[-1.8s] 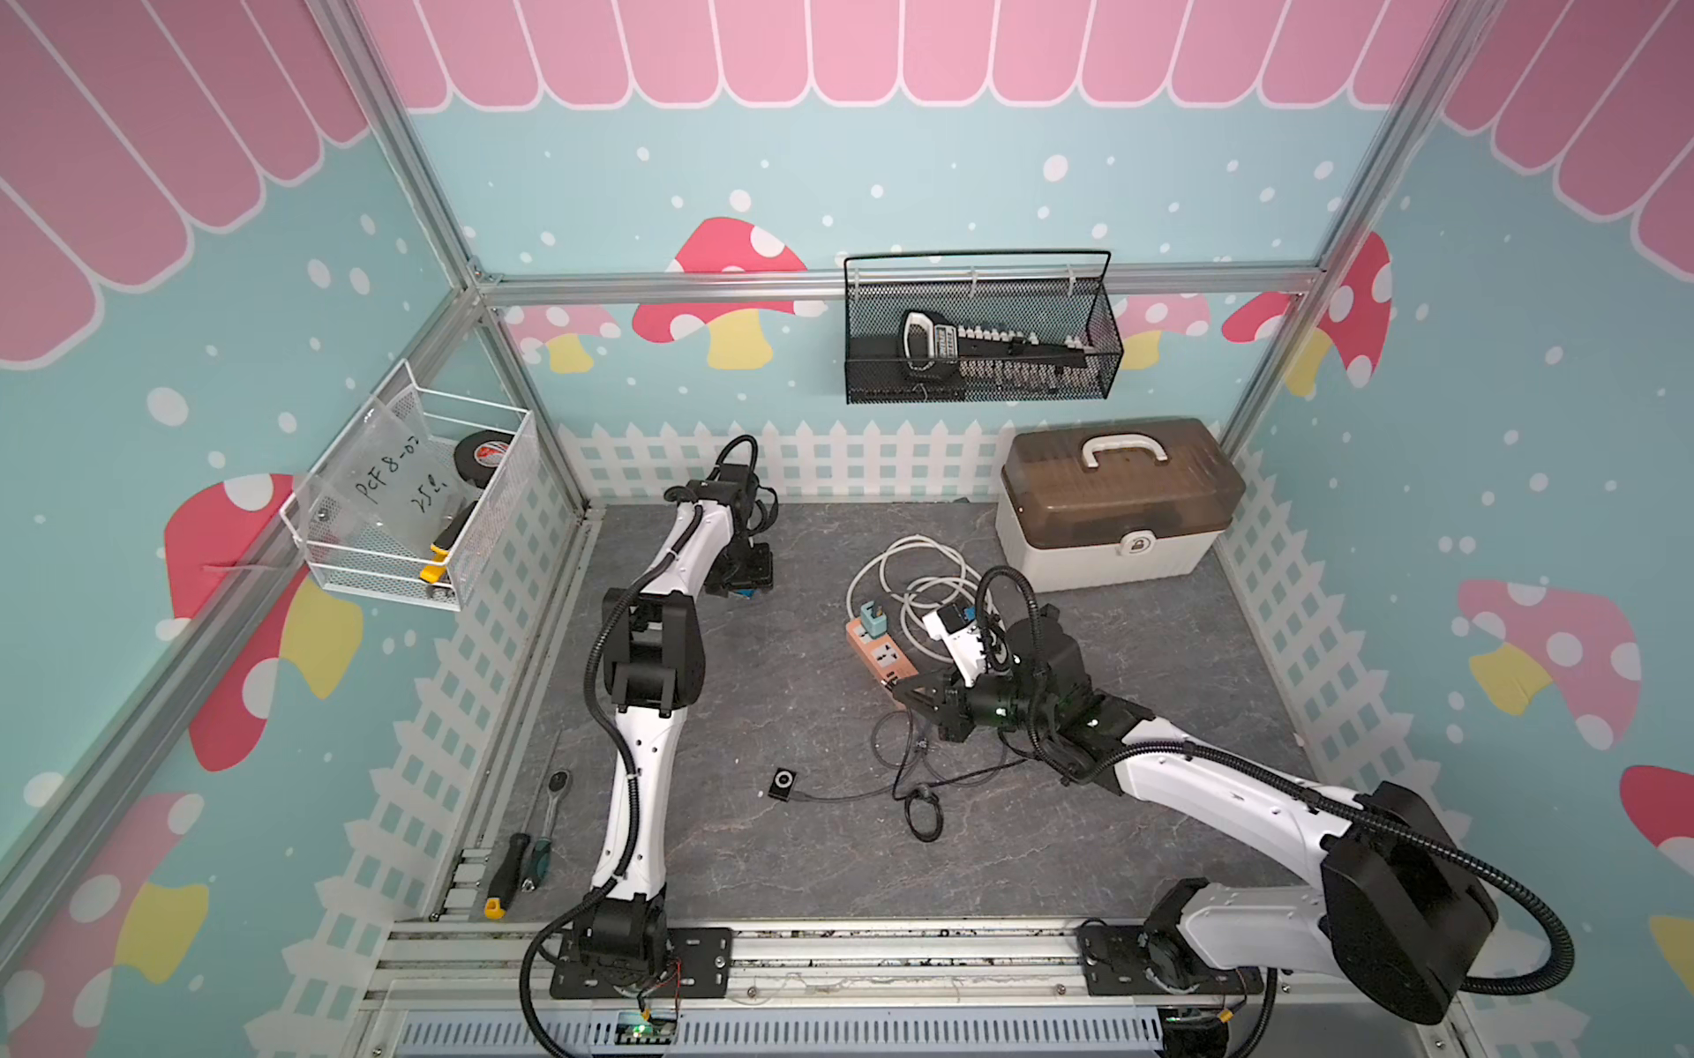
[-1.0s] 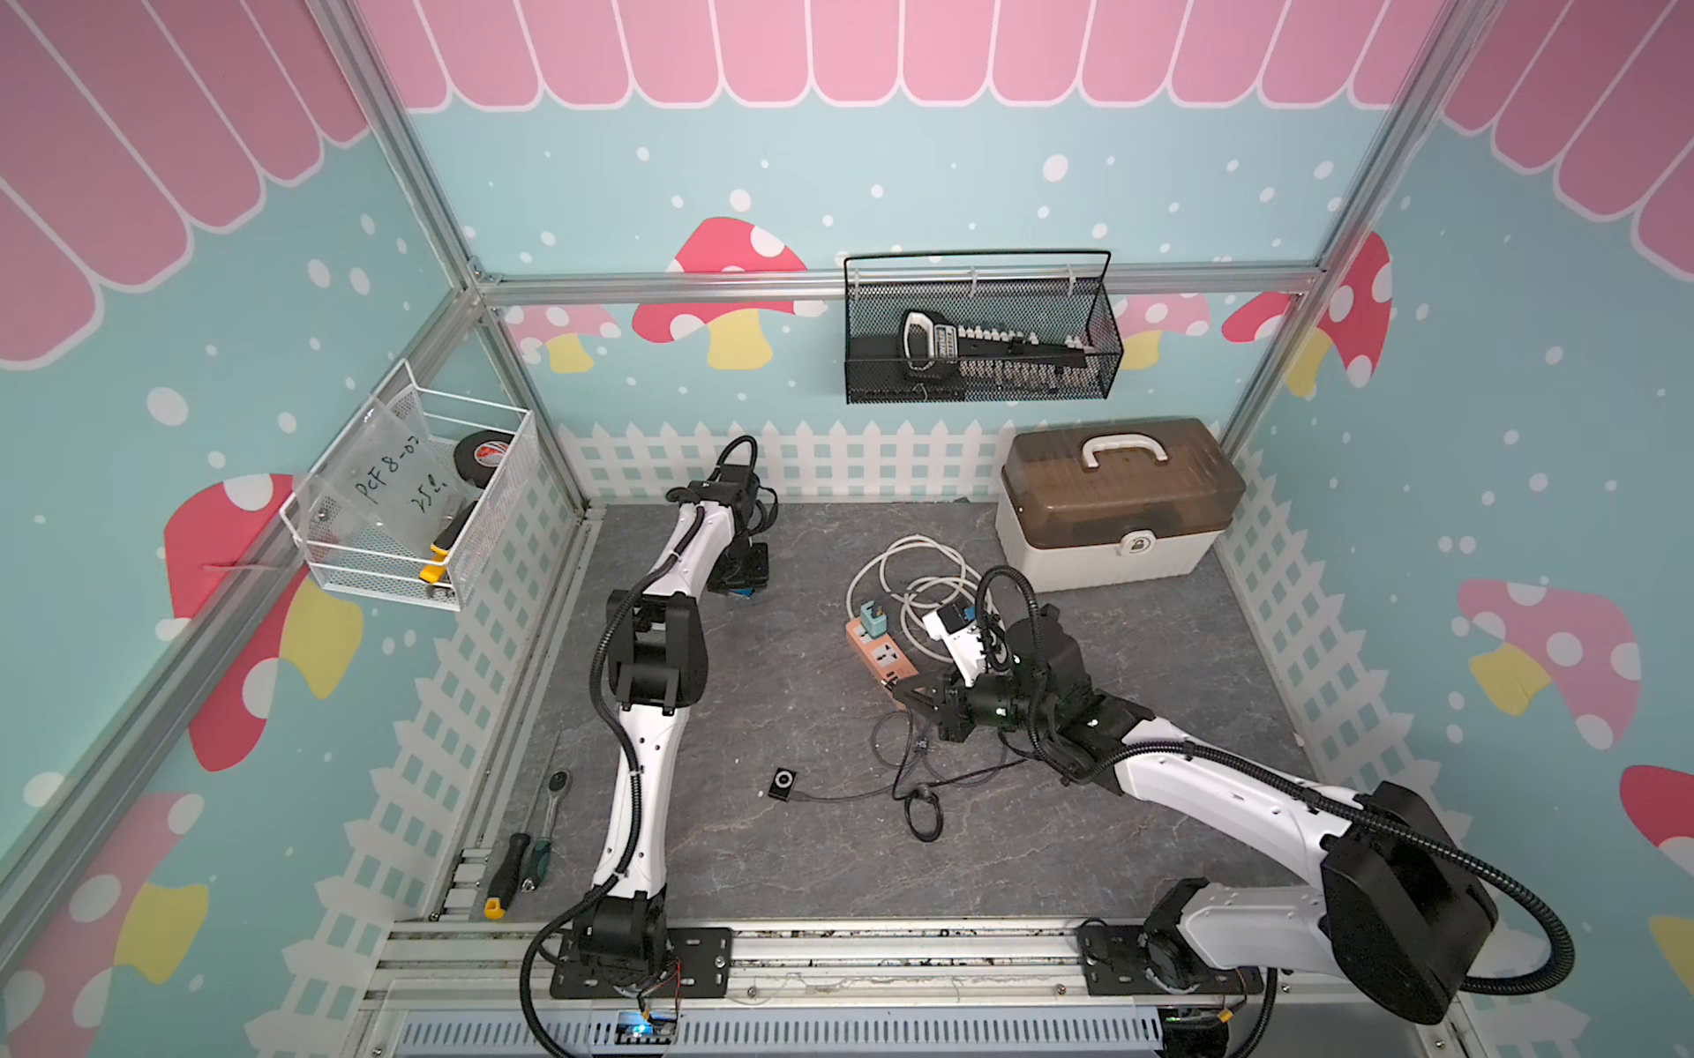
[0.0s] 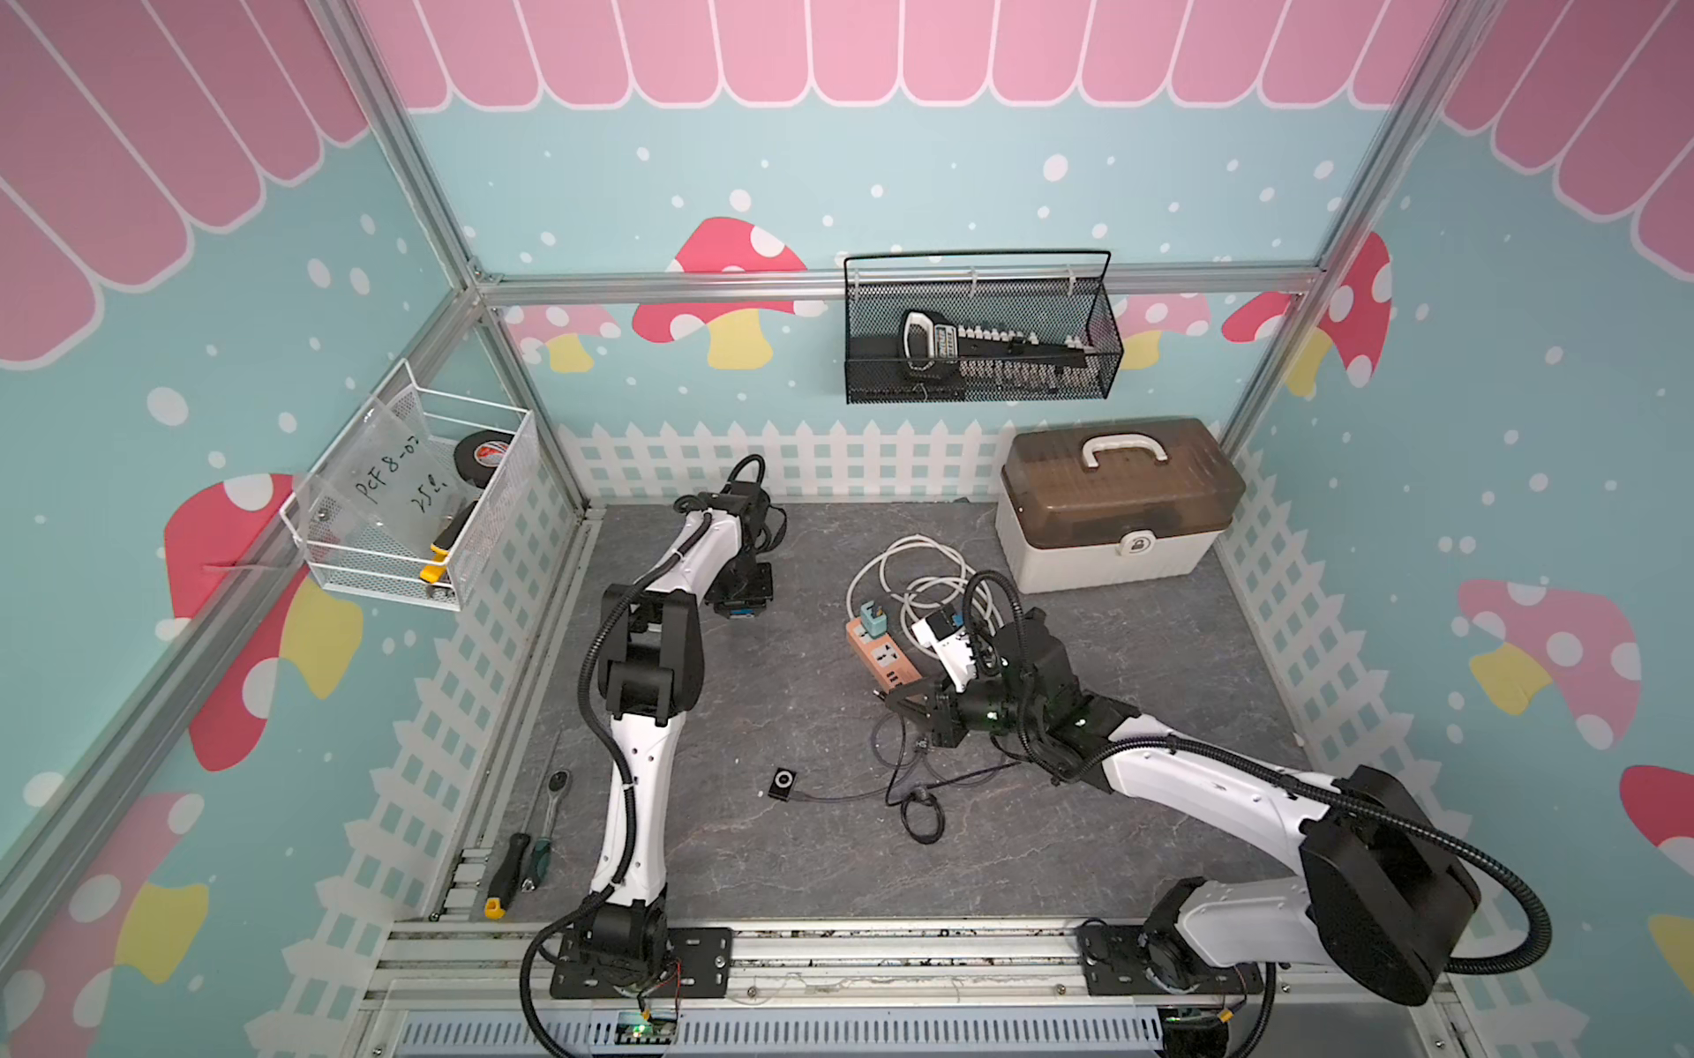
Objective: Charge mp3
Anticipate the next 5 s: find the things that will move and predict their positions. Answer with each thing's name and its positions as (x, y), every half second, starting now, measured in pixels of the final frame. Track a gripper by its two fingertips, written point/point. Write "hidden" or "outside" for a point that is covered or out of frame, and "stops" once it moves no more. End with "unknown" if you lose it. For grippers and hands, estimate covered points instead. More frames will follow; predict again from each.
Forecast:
blue mp3 player: (744, 611) (754, 674) hidden (807, 635) (815, 645) (814, 650) (815, 653) (811, 654) (794, 655) stops
robot's left gripper: (733, 614)/(752, 613) (752, 679)/(771, 671) (793, 681)/(806, 666) (813, 653)/(820, 641) (821, 670)/(826, 660) (827, 667)/(830, 659) (828, 669)/(831, 662) (825, 672)/(828, 664) (800, 674)/(805, 667) stops
robot's right gripper: (887, 701)/(887, 701) (865, 721)/(866, 720) (843, 726)/(844, 725) (847, 700)/(847, 700) (853, 689)/(853, 689) stops

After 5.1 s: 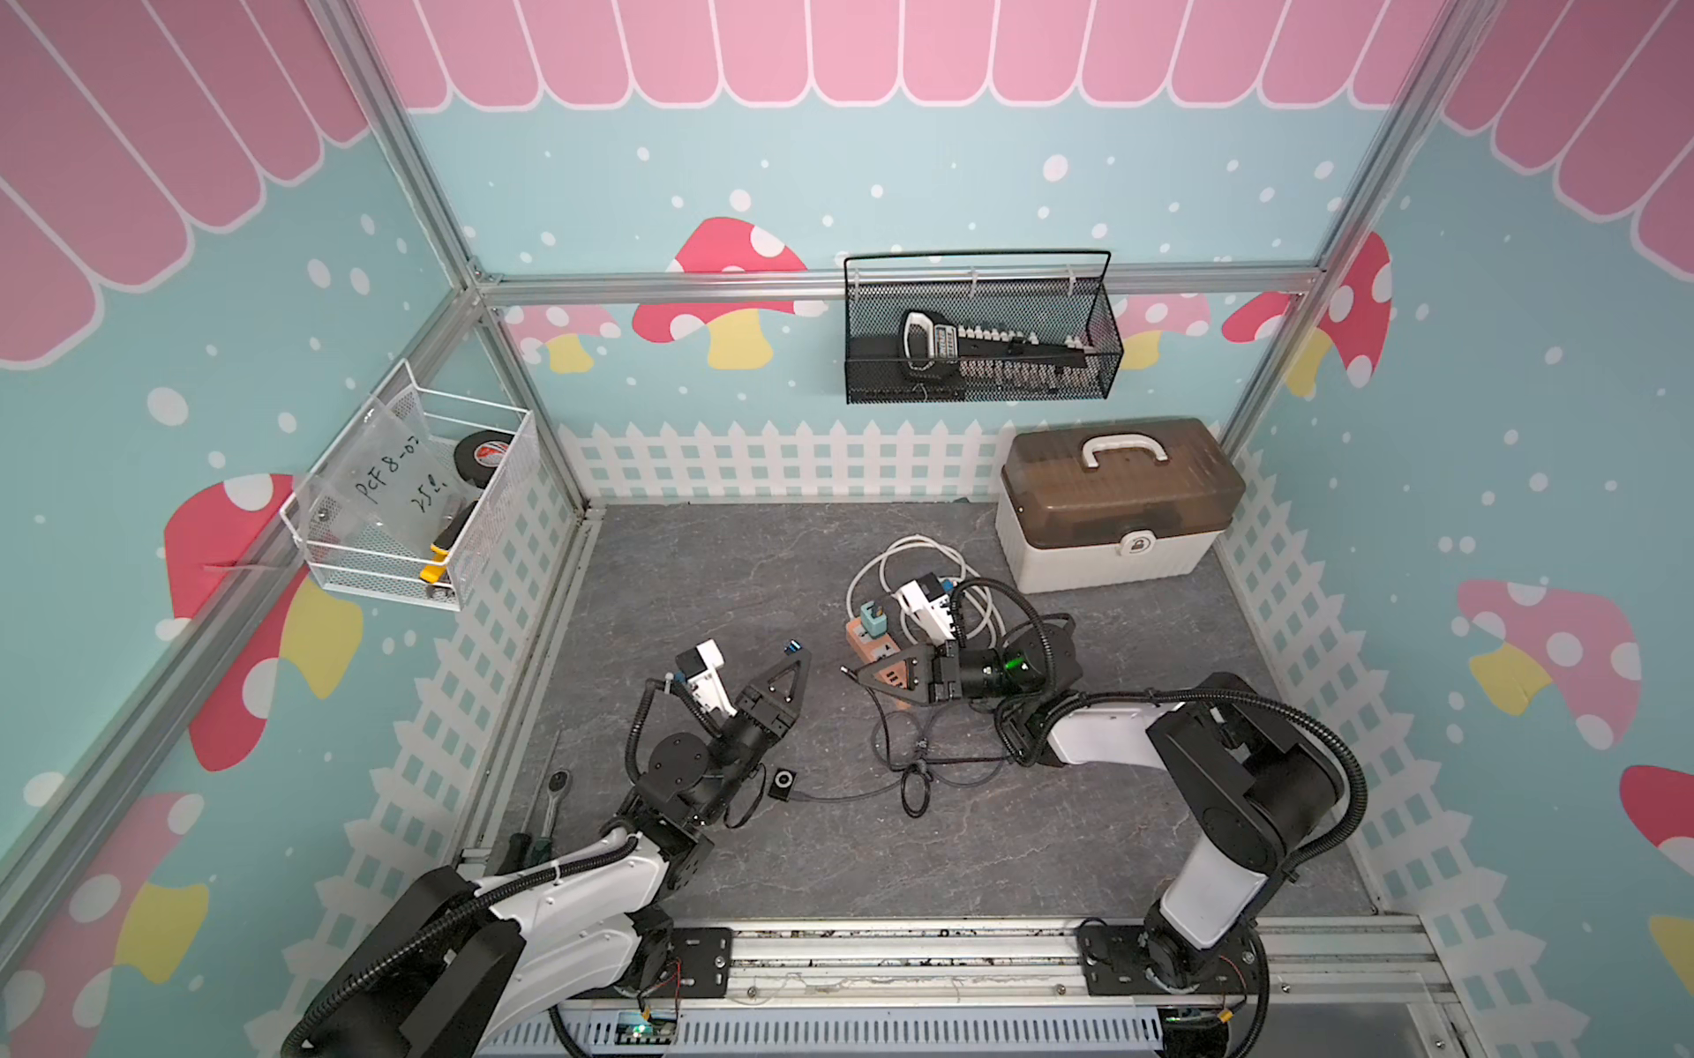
blue mp3 player: (791, 648) (794, 654) (806, 646) (810, 650) (808, 649) (806, 646) (805, 644) (805, 641) (822, 653) (841, 667) (860, 680)
robot's left gripper: (804, 662)/(808, 657) (809, 668)/(810, 661) (824, 666)/(824, 659) (825, 665)/(825, 659) (824, 664)/(823, 658) (822, 662)/(822, 656) (822, 663)/(822, 656) (824, 658)/(824, 651) (828, 661)/(828, 654) (851, 684)/(854, 677) (866, 694)/(869, 683)
robot's right gripper: (859, 676)/(858, 677) (852, 683)/(852, 683) (844, 677)/(844, 677) (843, 669)/(843, 669) (840, 668)/(839, 668) (837, 662)/(837, 662) (836, 661)/(836, 661) (834, 654)/(834, 655) (838, 647)/(837, 650) (897, 609)/(894, 618) (956, 623)/(980, 623)

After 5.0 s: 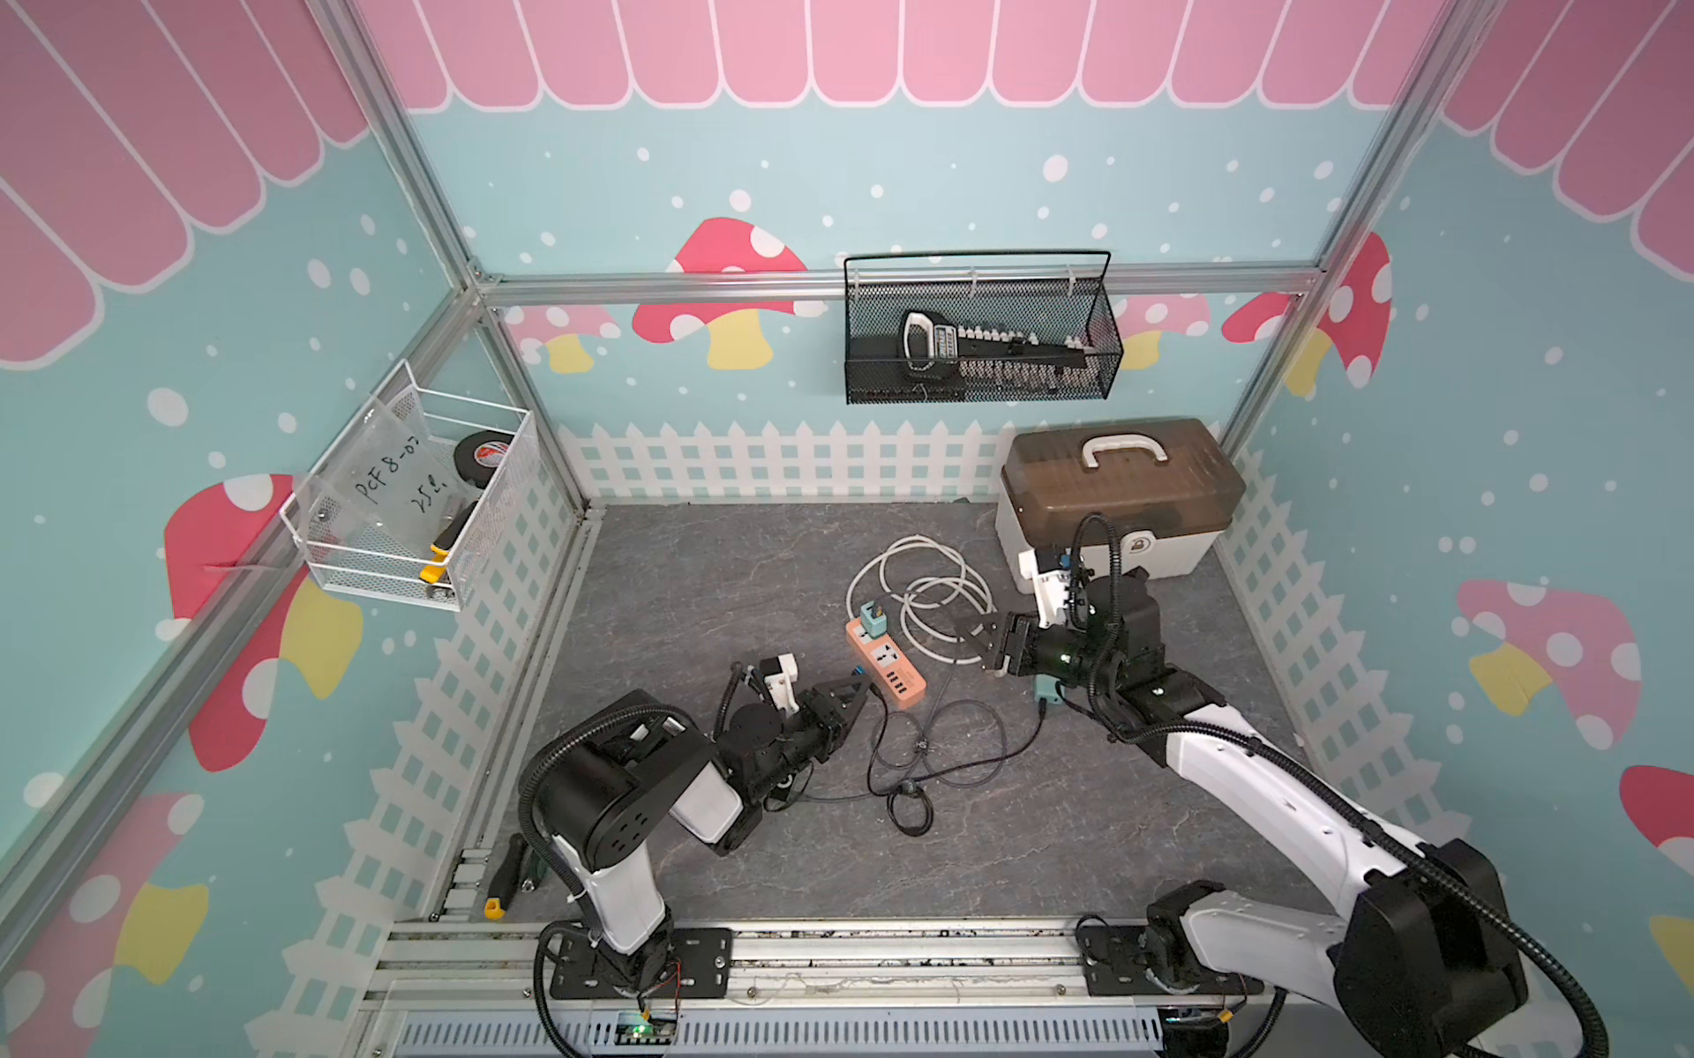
blue mp3 player: (860, 680) (856, 678) hidden hidden hidden hidden hidden hidden hidden (829, 735) (821, 738)
black charging cable: (929, 770) (931, 774) (936, 795) (939, 801) (940, 801) (941, 805) (941, 807) (939, 807) (936, 807) (929, 811) (911, 815)
teal USB charger: (1051, 685) hidden hidden hidden hidden hidden hidden hidden hidden hidden (995, 659)
robot's left gripper: (866, 694)/(869, 683) (863, 686)/(873, 675) (837, 728)/(853, 718) (838, 739)/(854, 729) (843, 738)/(858, 728) (846, 741)/(861, 731) (839, 742)/(856, 730) (838, 741)/(856, 728) (841, 743)/(861, 728) (809, 733)/(847, 709) (803, 724)/(846, 696)
robot's right gripper: (956, 623)/(980, 623) (989, 661)/(1026, 660) (1014, 683)/(1071, 683) (1019, 691)/(1074, 690) (1026, 697)/(1079, 696) (1026, 692)/(1069, 692) (1025, 688)/(1061, 689) (1029, 690)/(1052, 690) (1027, 690)/(1051, 690) (1020, 684)/(1043, 684) (980, 661)/(1000, 659)

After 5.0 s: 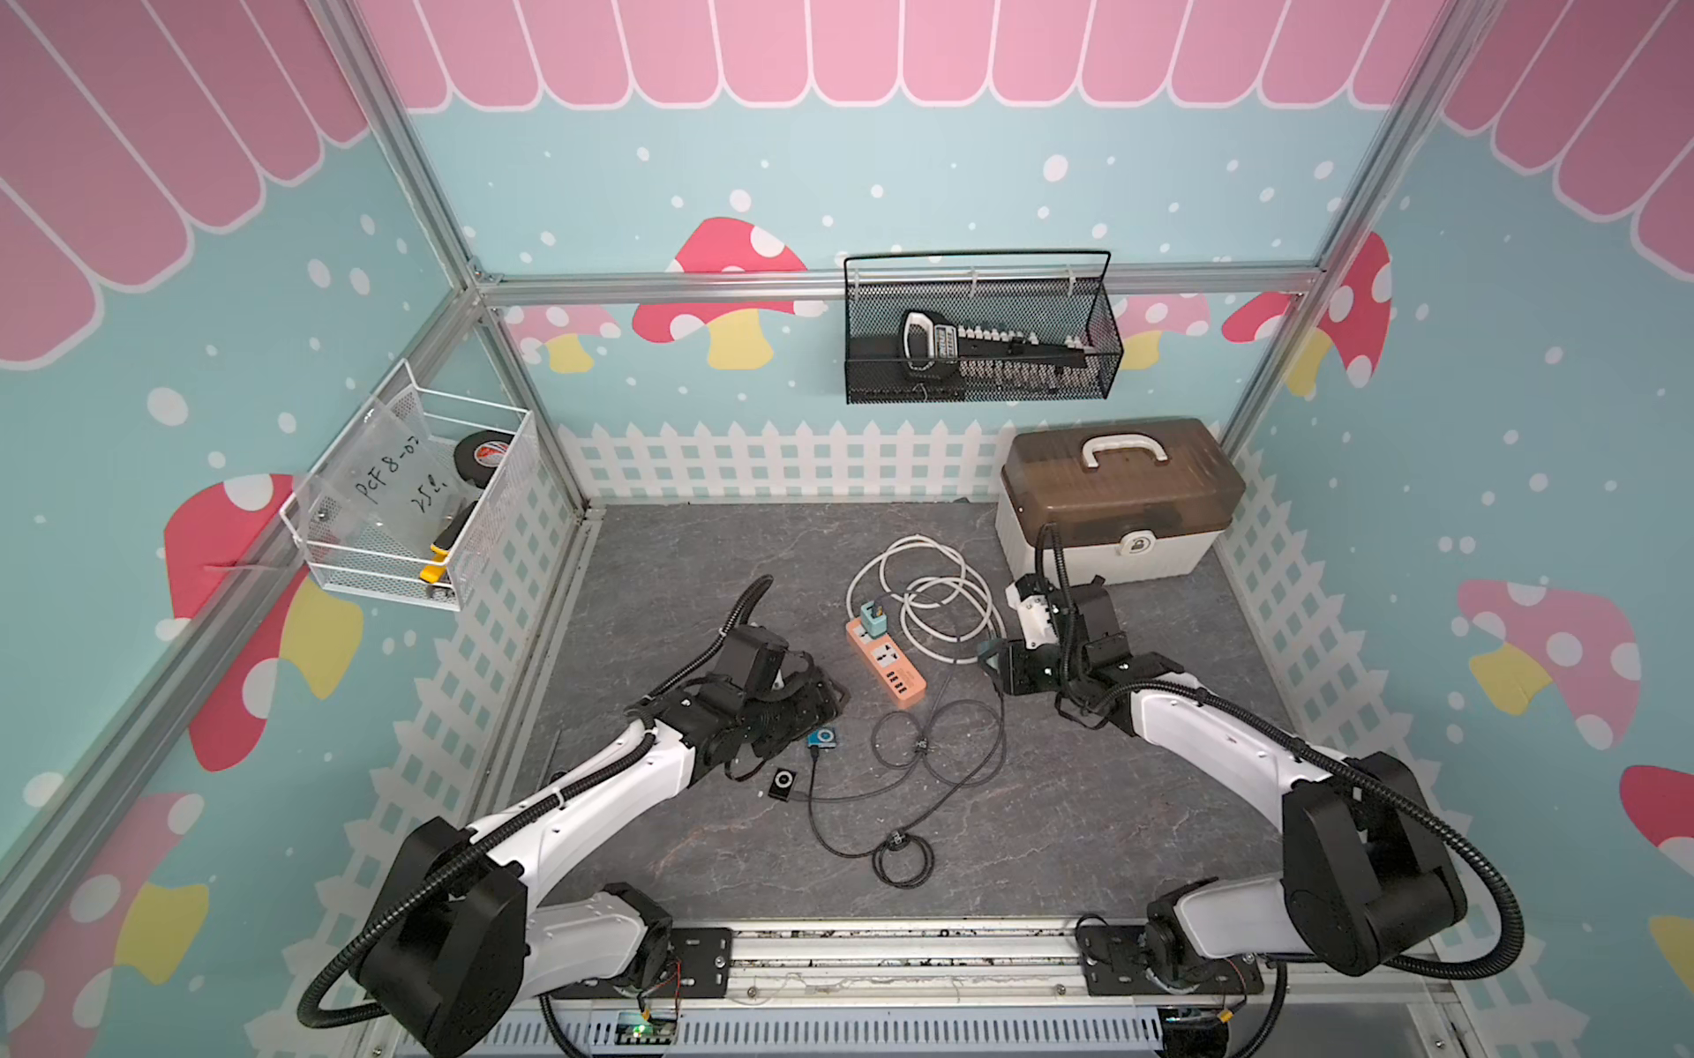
blue mp3 player: (821, 738) (791, 754) (783, 751) (783, 757) (781, 754) (781, 754) (781, 754) (781, 754) (791, 761) hidden hidden
black charging cable: (911, 815) (852, 838) (839, 846) (835, 848) (829, 849) (829, 849) (831, 849) (831, 849) (856, 832) (880, 813) (892, 804)
teal USB charger: (995, 659) (918, 688) (903, 709) (895, 709) (892, 711) (893, 712) (894, 712) (892, 712) (880, 689) (881, 675) (889, 653)
robot's left gripper: (803, 724)/(847, 696) (836, 704)/(878, 674) (854, 719)/(894, 692) (868, 708)/(896, 685) (876, 705)/(889, 692) (877, 705)/(888, 695) (882, 702)/(891, 692) (879, 701)/(888, 691) (872, 684)/(876, 676) (873, 664)/(875, 657) (878, 645)/(879, 639)
robot's right gripper: (980, 661)/(1000, 659) (908, 700)/(923, 689) (885, 716)/(898, 702) (875, 720)/(887, 706) (870, 718)/(882, 705) (871, 718)/(884, 706) (874, 716)/(888, 703) (869, 714)/(900, 685) (907, 683)/(936, 667) (909, 672)/(928, 667) (905, 691)/(926, 684)

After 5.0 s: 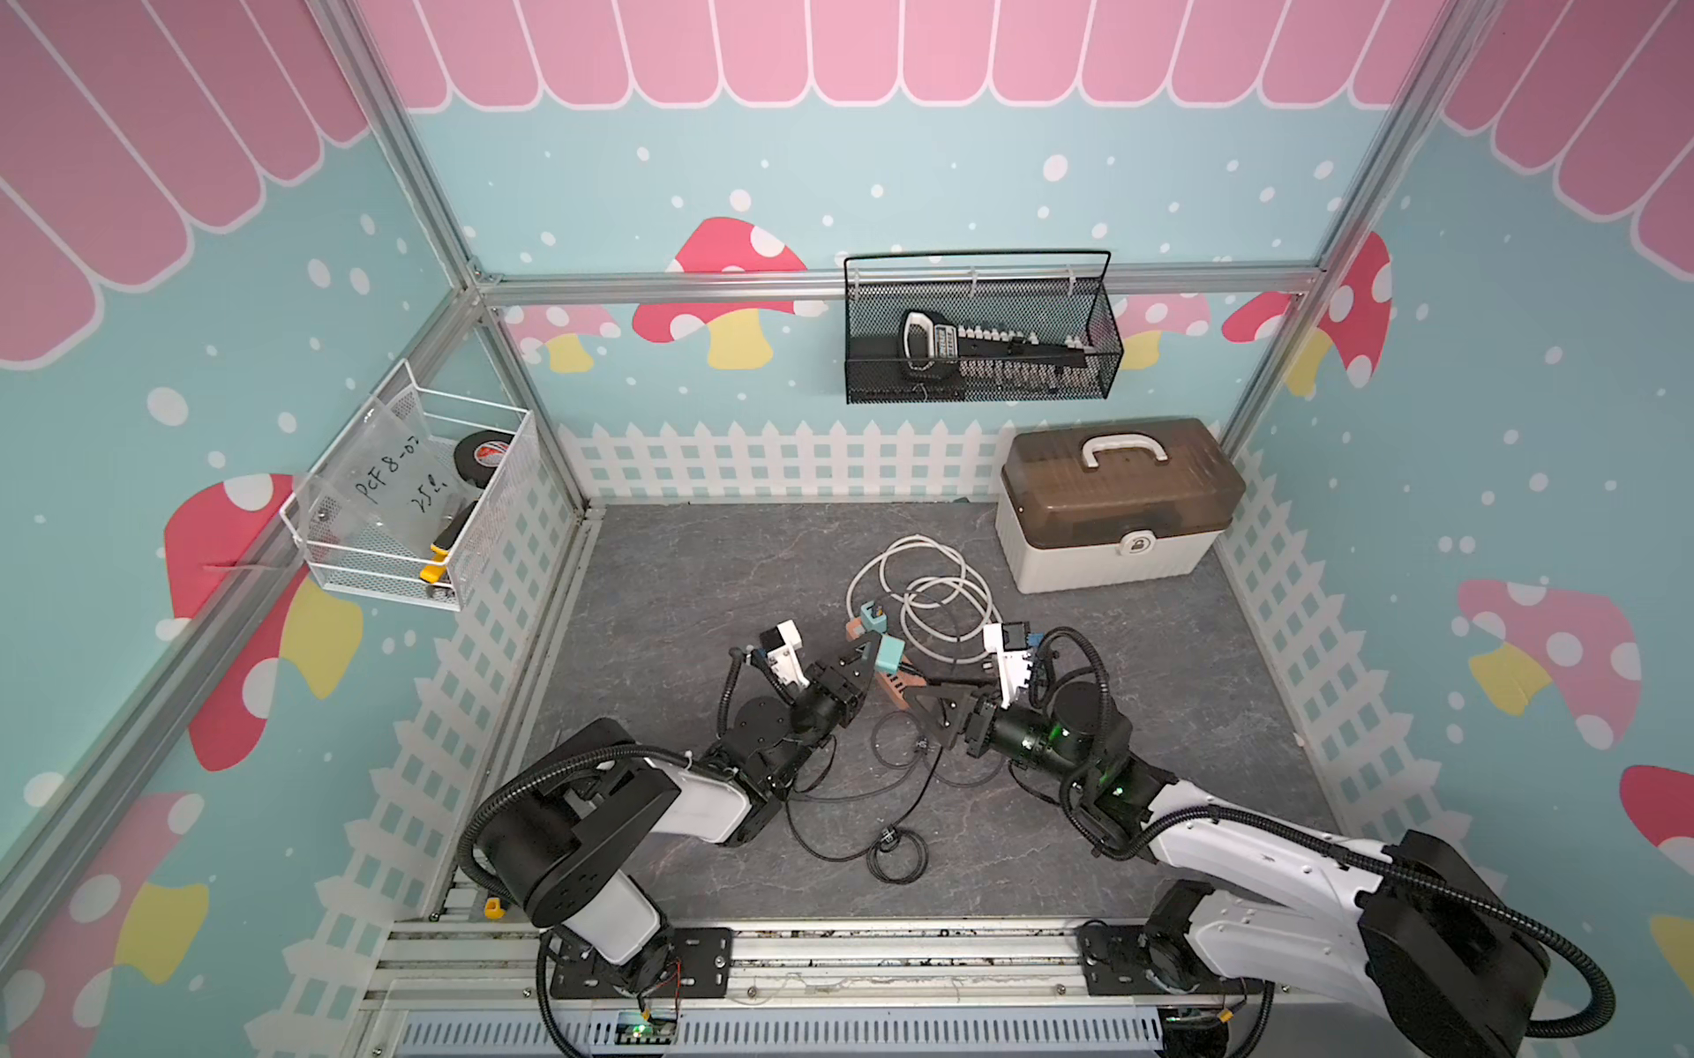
black charging cable: (892, 804) (901, 798) (905, 795) (907, 790) (911, 777) stops
robot's right gripper: (905, 691)/(927, 684) (917, 688)/(940, 684) (917, 701)/(948, 696) (885, 690)/(909, 688) (878, 670)/(897, 669) (889, 662)/(906, 659) (889, 649)/(900, 648) (884, 646)/(893, 645) (885, 640)/(893, 638) (892, 644)/(900, 644) (902, 658)/(909, 659)

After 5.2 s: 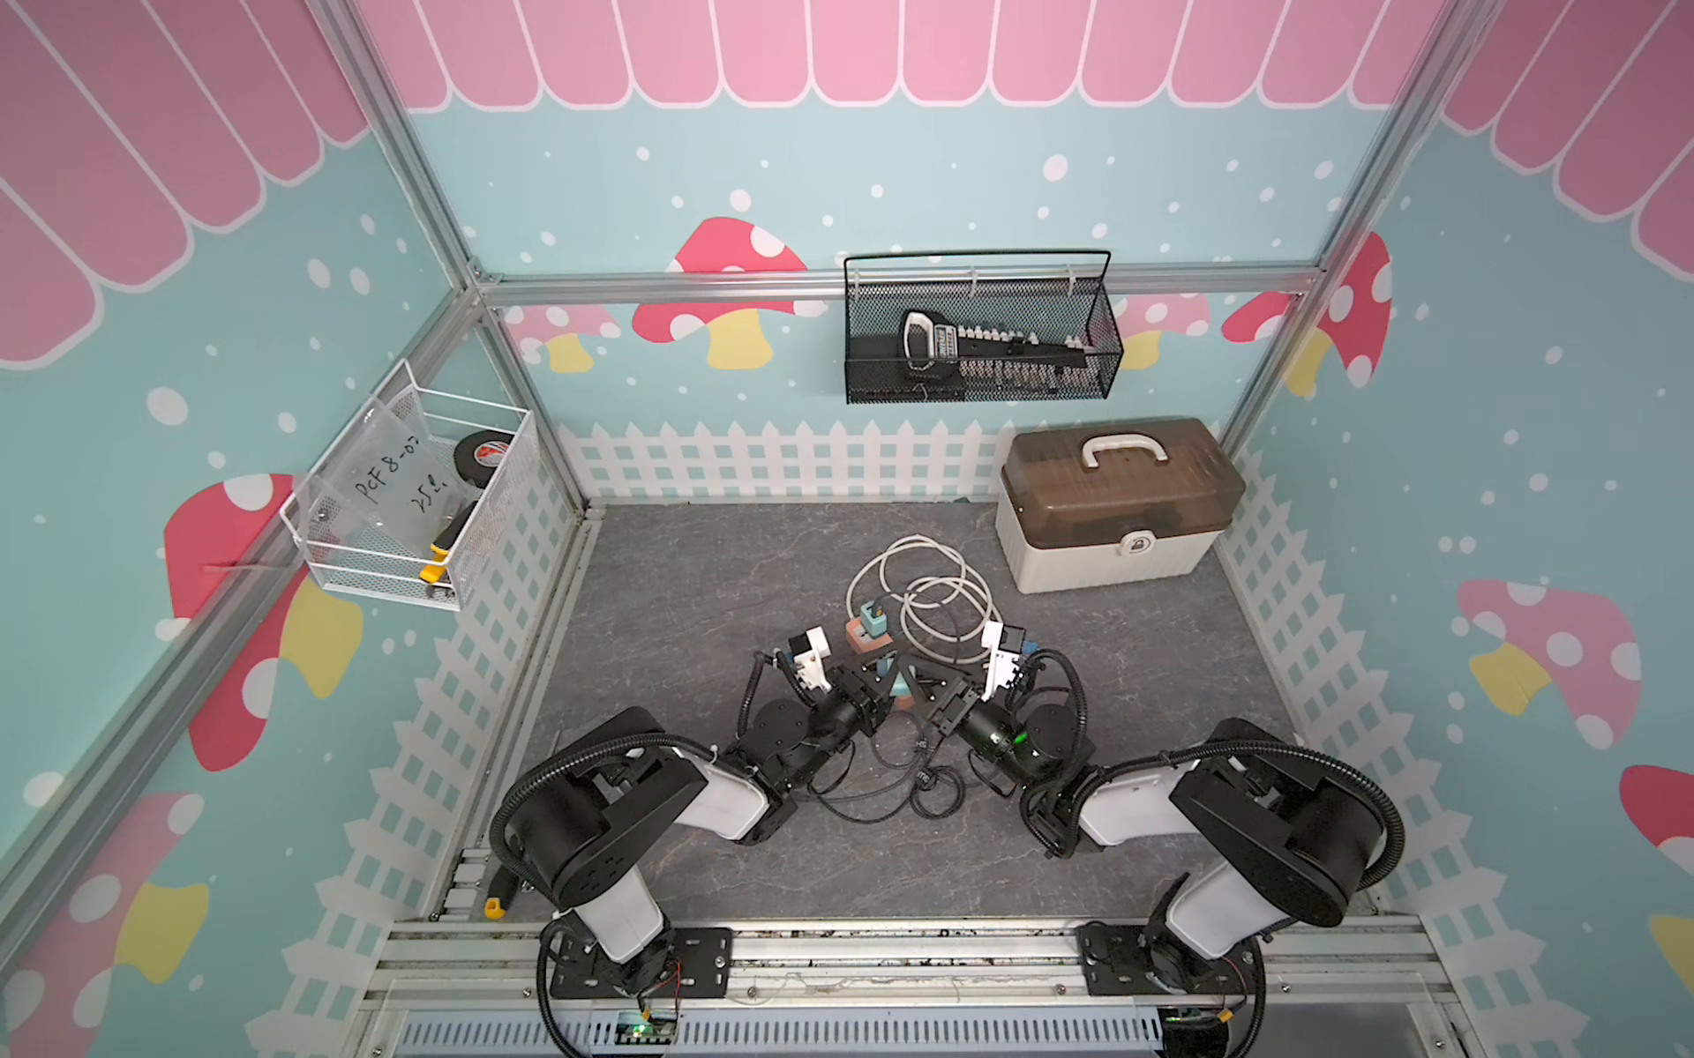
black charging cable: (913, 775) (911, 777) (908, 779) (905, 780) (905, 780) (906, 777) (910, 774) (939, 770) (973, 771) stops
teal USB charger: (897, 682) (897, 674) (897, 663) (897, 655) stops
robot's right gripper: (901, 659)/(909, 660) (902, 666)/(909, 668) (896, 670)/(903, 674) (890, 660)/(896, 665) (888, 658)/(894, 664) (892, 657)/(899, 661) (894, 655)/(899, 660) (906, 671)/(919, 672) (911, 700)/(933, 704) (885, 724)/(902, 735) (935, 660)/(957, 664)

